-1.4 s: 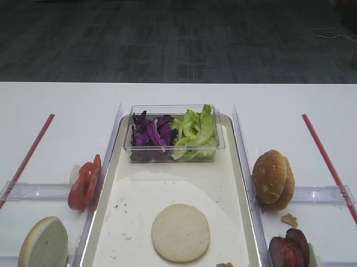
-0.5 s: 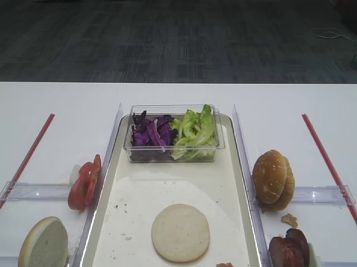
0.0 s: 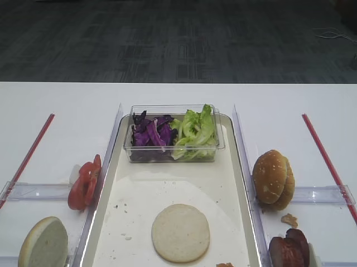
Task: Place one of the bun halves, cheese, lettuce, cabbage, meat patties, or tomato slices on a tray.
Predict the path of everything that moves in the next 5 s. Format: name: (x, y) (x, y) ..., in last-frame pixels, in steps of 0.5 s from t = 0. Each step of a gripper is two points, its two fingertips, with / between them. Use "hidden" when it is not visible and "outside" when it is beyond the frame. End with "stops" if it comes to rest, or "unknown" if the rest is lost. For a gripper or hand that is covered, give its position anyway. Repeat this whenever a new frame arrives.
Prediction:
robot's left gripper: outside outside outside outside outside outside outside outside outside outside (27, 157)/(52, 158)

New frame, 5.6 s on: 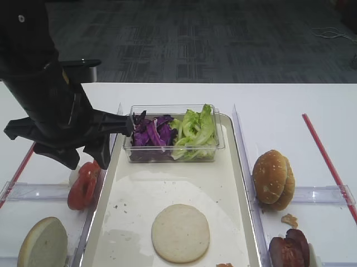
tomato slice: (91, 180) (91, 180) (91, 180) (91, 180) (91, 180) (91, 180) (90, 179) (90, 177) (89, 171) (87, 161) (81, 167)
robot's left gripper: (81, 165)/(104, 164) (90, 163)/(112, 163) (91, 173)/(112, 173) (95, 176)/(115, 176) (95, 181)/(115, 182) (97, 180)/(104, 180) (98, 180)/(99, 180) (97, 175)/(97, 175) (91, 169)/(91, 169) (87, 158)/(87, 158) (82, 162)/(83, 162)

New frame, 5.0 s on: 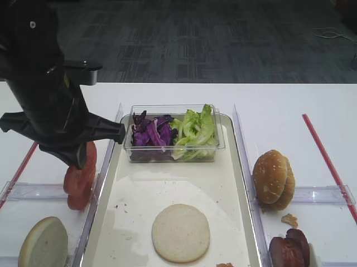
tomato slice: (80, 167) (79, 185) (125, 184) (157, 183) (167, 203) (178, 212) (187, 209) (190, 217) (190, 226) (188, 230) (186, 231)
robot's left gripper: (81, 163)/(81, 163) (79, 182)/(79, 182) (128, 179)/(128, 179) (157, 183)/(157, 183) (169, 197)/(170, 197) (179, 211)/(179, 211) (191, 204)/(191, 204) (191, 218)/(191, 218) (190, 226)/(190, 226) (186, 228)/(194, 225) (175, 225)/(196, 216)

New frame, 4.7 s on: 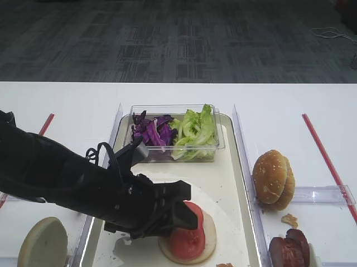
robot's left gripper: (182, 229)/(197, 223) (171, 221)/(192, 214) (157, 206)/(179, 200) (139, 189)/(161, 187) (96, 179)/(119, 179) (48, 172)/(72, 172) (10, 166)/(37, 168) outside/(17, 149) outside outside outside

